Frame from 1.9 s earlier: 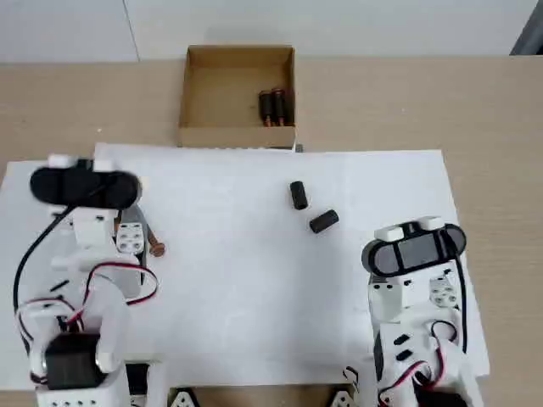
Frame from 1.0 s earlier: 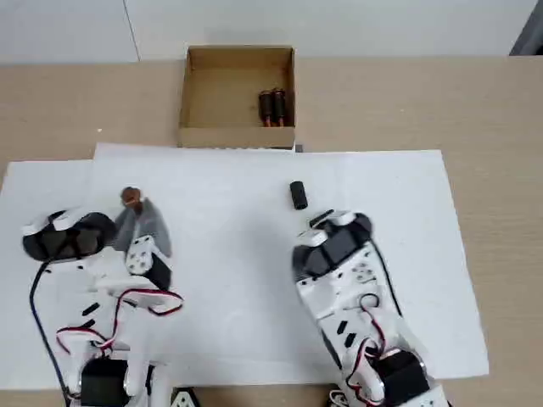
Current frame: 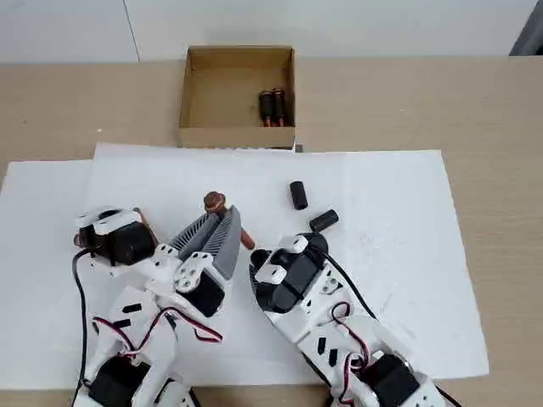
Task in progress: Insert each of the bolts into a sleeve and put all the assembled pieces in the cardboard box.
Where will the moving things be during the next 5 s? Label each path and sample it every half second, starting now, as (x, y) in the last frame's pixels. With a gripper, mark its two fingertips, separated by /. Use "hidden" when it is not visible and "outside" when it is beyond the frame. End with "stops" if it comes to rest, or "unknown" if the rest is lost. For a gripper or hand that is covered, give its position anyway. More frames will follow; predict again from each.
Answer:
copper-colored bolt: (231, 222) (239, 233) (248, 244) (256, 255) (260, 264) (260, 265) hidden hidden hidden (295, 80) hidden
black sleeve: (261, 261) (260, 263) hidden hidden hidden (260, 268) hidden hidden hidden (297, 82) hidden
left gripper: (220, 213)/(233, 206) (228, 223)/(243, 217) (238, 236)/(254, 234) (247, 248)/(266, 252) (250, 245)/(269, 259) (222, 222)/(232, 226) (180, 226)/(189, 228) (175, 230)/(184, 231) (179, 232)/(187, 234) stops
right gripper: (251, 267)/(267, 256) (250, 269)/(267, 258) (251, 269)/(267, 258) (251, 269)/(267, 258) (252, 270)/(268, 259) (251, 270)/(268, 259) (300, 252)/(315, 243) (309, 233)/(324, 225) (302, 177)/(317, 168) (290, 92)/(305, 85) (264, 100)/(278, 91)

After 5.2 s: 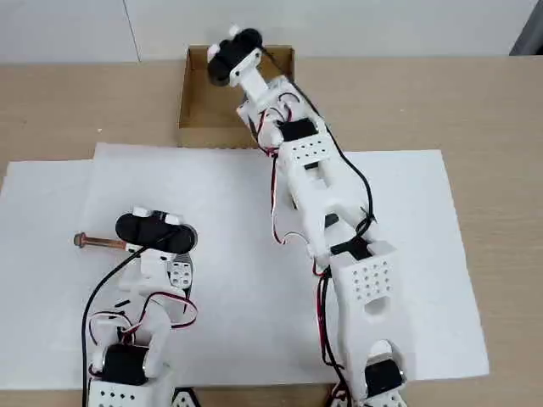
right gripper: (254, 106)/(266, 96) (253, 108)/(268, 96) (255, 110)/(272, 97) (263, 117)/(282, 103) (288, 129)/(308, 118) (316, 159)/(338, 156) (319, 202)/(343, 215) (308, 215)/(334, 237) (304, 213)/(328, 231) (308, 214)/(331, 231) (312, 216)/(333, 231)

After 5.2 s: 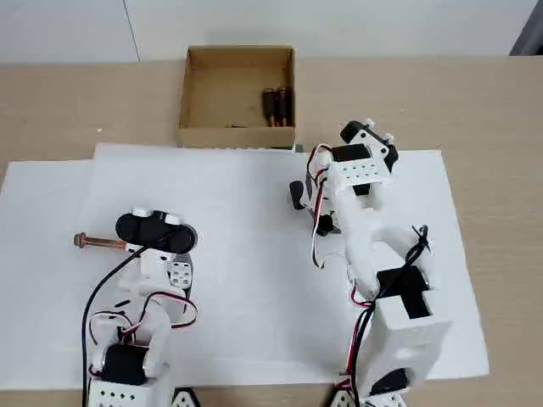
black sleeve: (326, 224) (333, 216) (349, 220) (368, 239) (369, 246) (369, 256) (368, 260) (368, 256) stops
left gripper: (179, 232)/(187, 234) (179, 232)/(187, 234) (168, 232)/(177, 233) (148, 233)/(157, 234) (129, 210)/(144, 204) (98, 216)/(112, 198) (86, 234)/(97, 211) (89, 241)/(99, 216) (90, 246)/(100, 220) (92, 250)/(103, 225) (95, 254)/(107, 231)
right gripper: (314, 216)/(334, 231) (322, 209)/(341, 222) (339, 214)/(356, 226) (358, 232)/(376, 245) (359, 239)/(378, 252) (358, 250)/(378, 264) (357, 254)/(378, 268) (357, 250)/(378, 264) stops

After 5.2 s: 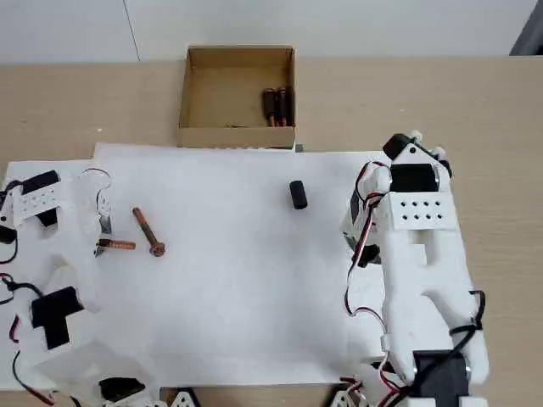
copper-colored bolt: (103, 242) (103, 242) (98, 231) (87, 199) (129, 184) (171, 169) (171, 180) (169, 187) (169, 199) (216, 220) (220, 222)
black sleeve: (367, 254) (368, 253) (369, 246) (372, 232) (381, 235) (389, 238) (375, 234) (352, 224) (288, 240) hidden hidden
left gripper: (97, 255)/(109, 233) (97, 253)/(108, 234) (91, 240)/(99, 227) (80, 205)/(85, 195) (122, 184)/(130, 177) (165, 164)/(176, 159) (165, 175)/(178, 170) (164, 183)/(178, 177) (160, 191)/(174, 184) (206, 212)/(221, 205) (211, 214)/(226, 206)
right gripper: (357, 248)/(378, 261) (357, 247)/(378, 260) (358, 239)/(379, 253) (361, 226)/(382, 239) (369, 233)/(391, 241) (378, 240)/(400, 242) (363, 236)/(387, 237) (339, 226)/(363, 225) (277, 242)/(296, 232) (240, 261)/(255, 248) (232, 262)/(247, 248)

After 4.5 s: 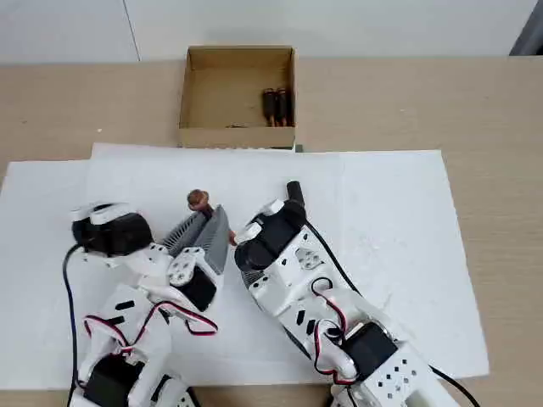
copper-colored bolt: (216, 220) (220, 222) (221, 223) (221, 223) (221, 223) (224, 228) (227, 234) (229, 235) (230, 235) (235, 237) (243, 239)
left gripper: (206, 212)/(221, 205) (211, 214)/(226, 206) (213, 215)/(228, 207) (212, 214)/(227, 206) (212, 214)/(227, 206) (215, 220)/(230, 215) (218, 226)/(232, 224) (218, 227)/(234, 229) (215, 225)/(236, 232) (217, 221)/(238, 231) (215, 218)/(230, 228)
right gripper: (240, 261)/(255, 248) (232, 262)/(247, 248) (227, 262)/(243, 248) (225, 262)/(240, 248) (224, 262)/(239, 248) (225, 260)/(240, 247) (226, 258)/(241, 245) (227, 256)/(243, 243) (229, 254)/(244, 240) (232, 252)/(247, 239) (236, 249)/(251, 236)

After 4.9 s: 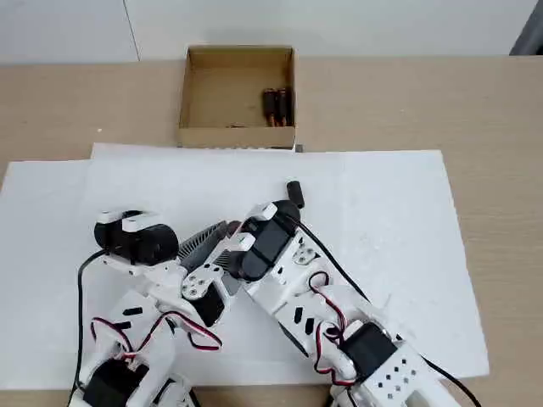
copper-colored bolt: (240, 240) (253, 233) hidden (344, 105) (326, 84) hidden hidden hidden hidden (254, 106) (254, 106)
black sleeve: hidden hidden hidden (343, 106) (325, 84) hidden hidden hidden hidden (254, 106) (254, 106)
left gripper: (226, 221)/(242, 233) (174, 204)/(182, 205) (152, 220)/(161, 220) (163, 225)/(172, 226) stops
right gripper: (233, 251)/(249, 237) (244, 241)/(260, 228) (317, 200)/(337, 192) (329, 125)/(351, 124) (316, 89)/(335, 85) (285, 87)/(301, 80) (248, 101)/(260, 91) (245, 102)/(265, 87) (258, 109)/(279, 98) (268, 127)/(290, 121) (271, 151)/(294, 151)

